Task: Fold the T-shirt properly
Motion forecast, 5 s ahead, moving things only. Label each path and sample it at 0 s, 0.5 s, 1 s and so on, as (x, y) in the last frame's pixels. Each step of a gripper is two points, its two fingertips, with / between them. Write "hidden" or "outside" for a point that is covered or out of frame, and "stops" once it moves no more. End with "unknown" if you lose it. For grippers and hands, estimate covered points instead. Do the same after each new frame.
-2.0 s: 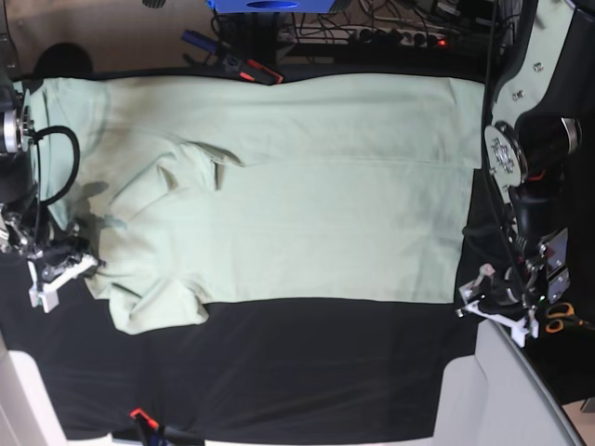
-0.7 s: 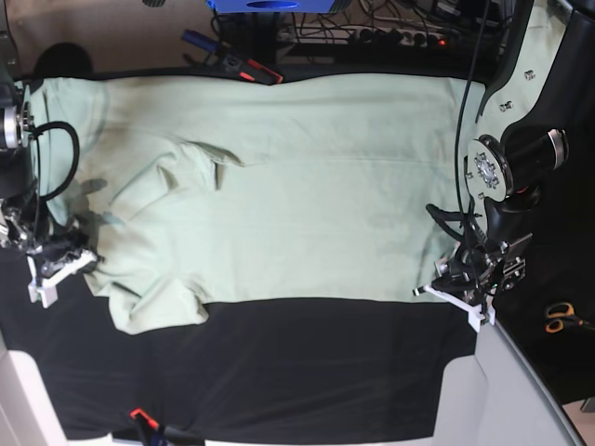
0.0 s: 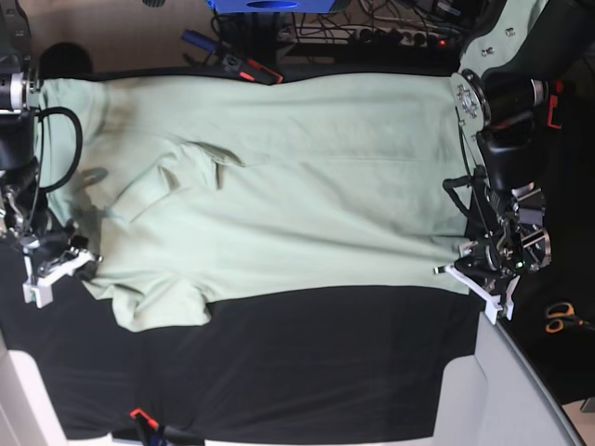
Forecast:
light green T-shirt: (261, 187) (258, 184) (257, 182) (254, 163) (253, 154) stops
robot's left gripper: (465, 263)/(464, 264) (469, 255)/(467, 256) (482, 263)/(480, 263) (481, 225)/(479, 225) (482, 189)/(480, 189) (474, 183)/(472, 183) (494, 202)/(473, 199) (544, 195)/(525, 196) (562, 165)/(544, 168) (561, 168)/(542, 171) (552, 158)/(534, 161)
robot's right gripper: (94, 272)/(92, 271) (82, 272)/(80, 272) (73, 265)/(71, 264) (65, 233)/(63, 232) (79, 206)/(78, 205) (84, 186)/(80, 185) (80, 216)/(52, 209) (99, 277)/(73, 267) (122, 270)/(88, 261) (140, 271)/(106, 264) (145, 259)/(112, 255)

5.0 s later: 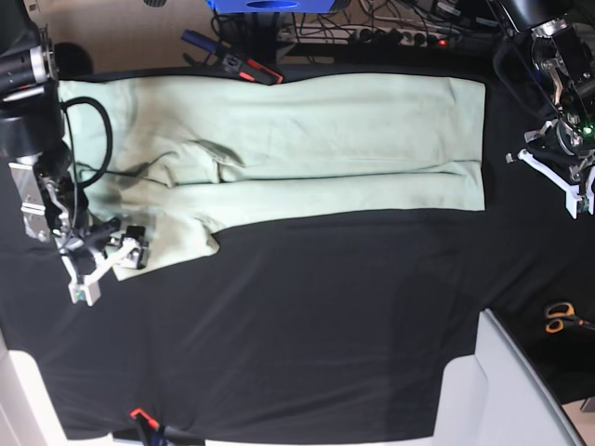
light green T-shirt: (253, 152) (253, 152) (253, 152) (253, 152) (253, 152) (253, 153) (252, 154) (252, 153) (255, 148) (258, 142) (258, 138)
robot's left gripper: (552, 158)/(534, 161) (553, 165)/(535, 169) (541, 185)/(515, 193) (509, 195)/(485, 206) (481, 189)/(456, 196) (467, 197)/(466, 198) (474, 199)/(473, 200) (472, 201)/(470, 202) (473, 187)/(472, 187) (470, 173)/(468, 173) (479, 159)/(477, 158)
robot's right gripper: (145, 259)/(112, 255) (128, 252)/(127, 252) (128, 251)/(127, 251) (129, 250)/(128, 250) (132, 250)/(131, 250) (133, 250)/(132, 250) (132, 267)/(131, 267) (106, 247)/(105, 247) (98, 214)/(97, 213) (95, 181)/(93, 180) (104, 159)/(103, 159)

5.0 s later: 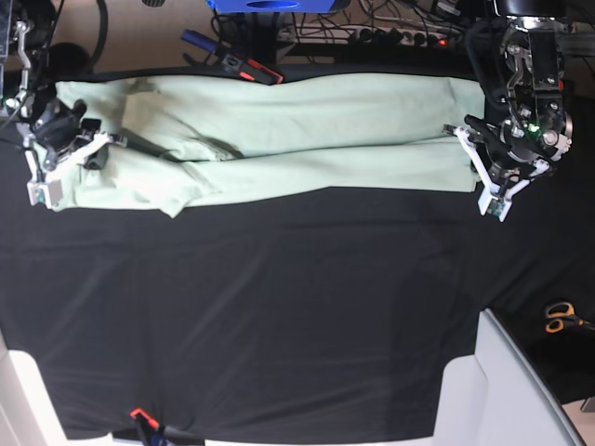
robot's left gripper: (479, 159)/(477, 158) (487, 157)/(485, 156) (486, 154)/(484, 153) (478, 147)/(476, 146) (476, 146)/(474, 146) (476, 142)/(474, 141) (473, 141)/(466, 137) (487, 173)/(462, 157) (512, 136)/(511, 136) (523, 93)/(513, 93) (517, 140)/(503, 138)
robot's right gripper: (104, 159)/(103, 159) (101, 152)/(100, 151) (84, 153)/(82, 152) (97, 147)/(96, 146) (97, 146)/(96, 146) (96, 141)/(95, 141) (107, 139)/(79, 129) (104, 139)/(75, 128) (104, 140)/(74, 129) (100, 142)/(68, 133) (150, 157)/(115, 155)

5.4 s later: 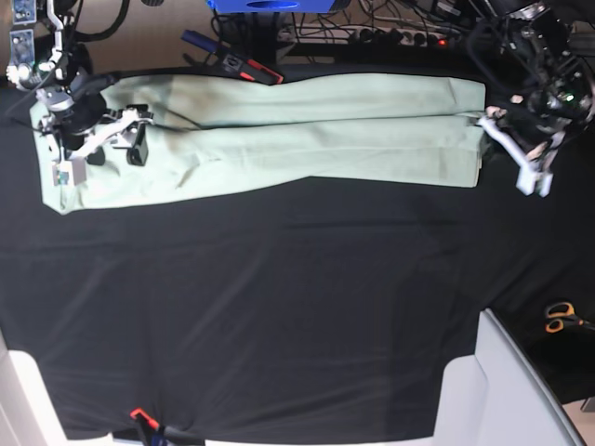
light green T-shirt: (257, 135) (257, 135) (257, 135) (257, 135) (257, 135) (272, 136) (291, 138) (261, 138) (248, 138) (239, 138) (234, 138)
robot's left gripper: (502, 142)/(486, 140) (512, 119)/(481, 126) (501, 124)/(468, 130) (479, 138)/(445, 142) (453, 132)/(451, 133) (481, 145)/(478, 145) (504, 150)/(501, 149) (440, 148)/(436, 146) (362, 152)/(359, 149) (319, 146)/(316, 143) (296, 145)/(294, 142)
robot's right gripper: (144, 157)/(109, 157) (145, 154)/(110, 153) (145, 152)/(111, 152) (145, 146)/(111, 145) stops

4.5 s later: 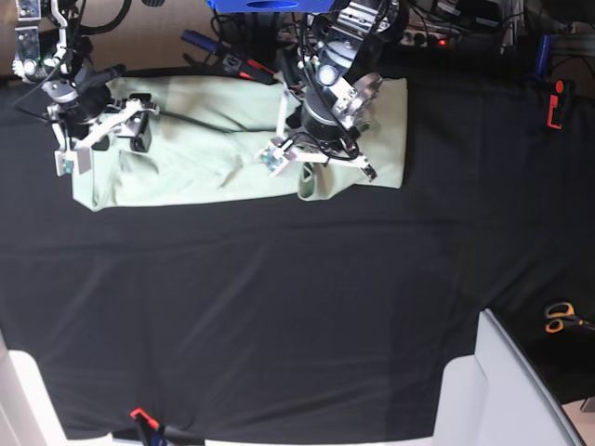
light green T-shirt: (239, 138) (234, 138) (231, 139) (229, 139) stops
robot's left gripper: (319, 146)/(316, 143) (296, 145)/(294, 142) (287, 161)/(284, 158) (271, 153)/(268, 150) (253, 165)/(241, 150) (233, 175)/(220, 161) (372, 167)/(372, 167) (506, 112)/(506, 112) (509, 100)/(509, 100) stops
robot's right gripper: (147, 145)/(113, 143) (148, 145)/(114, 143) (148, 145)/(114, 143) (147, 146)/(113, 144) (147, 146)/(113, 144) (147, 146)/(113, 144) (216, 156)/(179, 164) (261, 179)/(224, 195) (277, 184)/(243, 200) (257, 183)/(253, 185) (250, 179)/(246, 180)

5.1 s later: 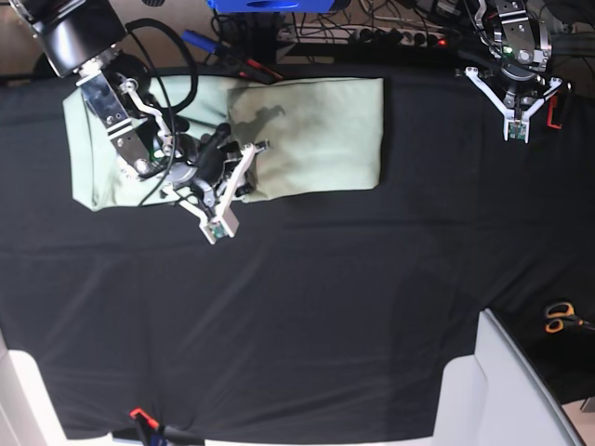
light green T-shirt: (225, 139) (225, 139) (225, 139) (225, 139) (226, 139) (230, 139) (236, 139) (215, 143) (161, 156) stops
robot's left gripper: (509, 99)/(509, 99) (508, 97)/(508, 97) (508, 101)/(508, 101) (508, 97)/(508, 97) (508, 98)/(508, 98) (508, 98)/(508, 98) (504, 90)/(504, 90) (505, 91)/(504, 91) (505, 91)/(504, 91) (505, 93)/(505, 93) (491, 95)/(491, 95)
robot's right gripper: (250, 183)/(246, 184) (211, 212)/(173, 212) (107, 181)/(78, 174) (81, 150)/(56, 139) (140, 133)/(113, 129) (157, 137)/(128, 135) (159, 134)/(154, 134) (131, 145)/(126, 145) (66, 169)/(60, 171) (75, 173)/(70, 176) (76, 179)/(71, 183)

